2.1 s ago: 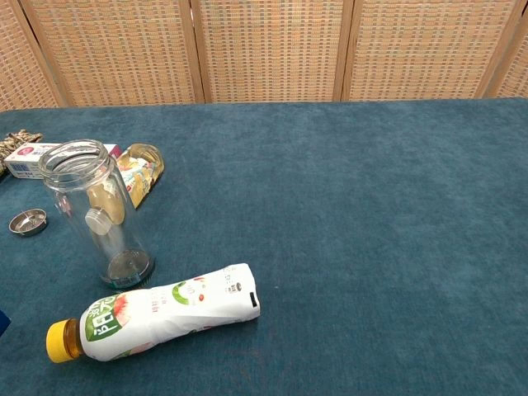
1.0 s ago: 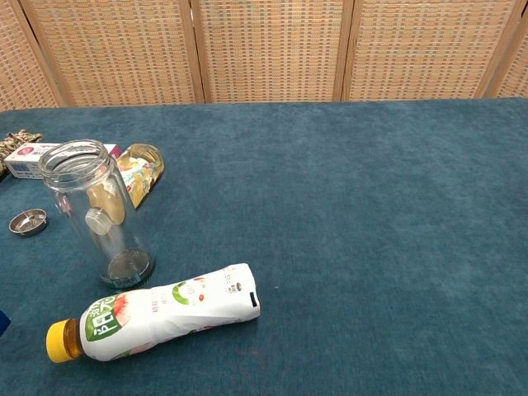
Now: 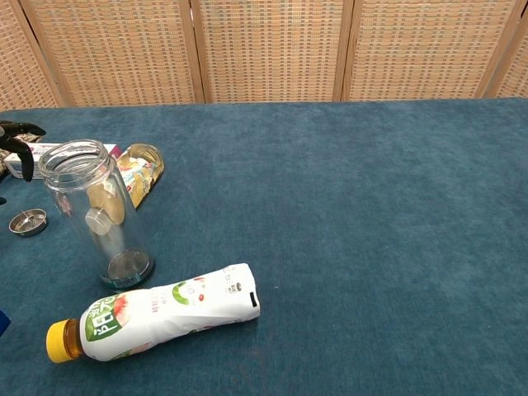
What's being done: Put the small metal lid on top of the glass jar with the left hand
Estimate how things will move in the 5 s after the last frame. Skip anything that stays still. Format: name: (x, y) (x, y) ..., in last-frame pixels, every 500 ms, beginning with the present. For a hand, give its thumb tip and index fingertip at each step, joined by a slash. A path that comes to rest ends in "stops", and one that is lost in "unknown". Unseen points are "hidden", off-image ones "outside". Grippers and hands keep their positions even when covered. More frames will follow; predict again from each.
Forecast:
small metal strainer lid: (28, 223) (28, 223) (28, 223) (28, 223) (28, 223) (28, 223) (28, 223) (27, 220) (26, 201) (26, 166) (27, 99)
left robot hand: (5, 200)/(28, 180) (1, 213)/(15, 197) (7, 216)/(22, 204) (18, 219)/(33, 208) (23, 220)/(35, 210) (26, 218)/(31, 213) (25, 217)/(27, 214) (24, 213)/(24, 210) (24, 193)/(23, 191) (24, 156)/(23, 153) (23, 84)/(20, 80)

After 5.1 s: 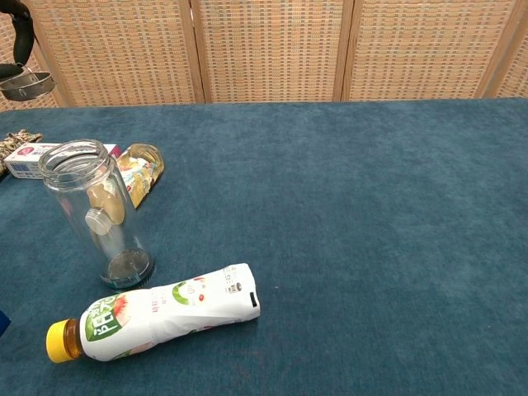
small metal strainer lid: (27, 86) (67, 107) (82, 130) (76, 139) (77, 144) (76, 146) (73, 149) (72, 154) (74, 159) stops
left robot hand: (22, 69)/(20, 65) (65, 91)/(63, 87) (80, 113)/(79, 110) (74, 122)/(72, 119) (72, 129)/(71, 126) (73, 131)/(72, 129) (71, 133)/(70, 131) (67, 137)/(68, 135) (65, 138)/(78, 132) (52, 133)/(91, 106) (20, 141)/(75, 96)

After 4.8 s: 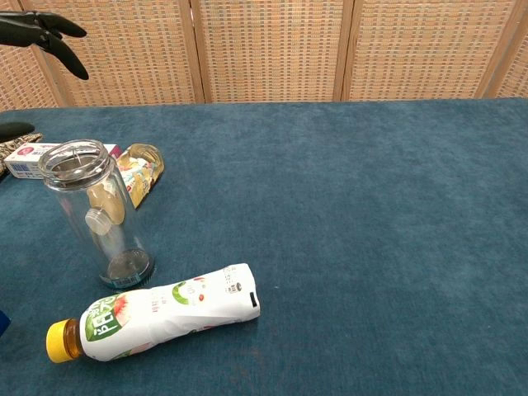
left robot hand: (34, 128)/(87, 78) (0, 161)/(58, 123) (0, 168)/(59, 138) (0, 174)/(60, 154) (1, 181)/(57, 164) (3, 186)/(56, 169) (4, 189)/(56, 172) (5, 191)/(56, 174) (5, 188)/(56, 172) (8, 186)/(59, 172) (11, 176)/(58, 156)

